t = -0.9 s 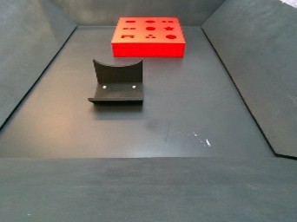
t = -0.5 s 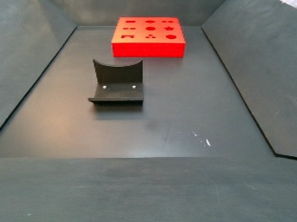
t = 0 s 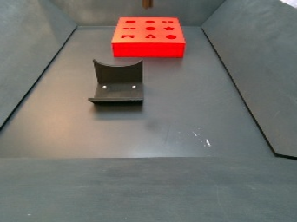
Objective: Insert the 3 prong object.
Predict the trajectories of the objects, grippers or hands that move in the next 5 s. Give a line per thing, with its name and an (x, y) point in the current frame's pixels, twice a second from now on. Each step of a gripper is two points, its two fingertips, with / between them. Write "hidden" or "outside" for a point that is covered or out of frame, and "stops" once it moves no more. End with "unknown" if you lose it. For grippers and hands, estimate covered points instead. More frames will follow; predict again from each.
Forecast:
brown three-prong peg: (148, 3) (148, 5) (147, 5) (147, 5) (147, 5) (148, 6) (149, 6) (150, 6) (151, 6) (150, 8) (145, 12)

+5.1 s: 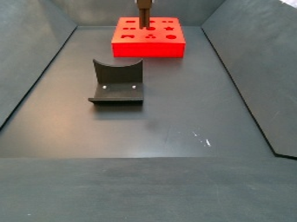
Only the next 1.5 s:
brown three-prong peg: (144, 13) (148, 18) (150, 19) (151, 19)
robot gripper: (136, 2)/(153, 2) (140, 13)/(157, 13) (142, 14)/(159, 14) (143, 14)/(160, 14)

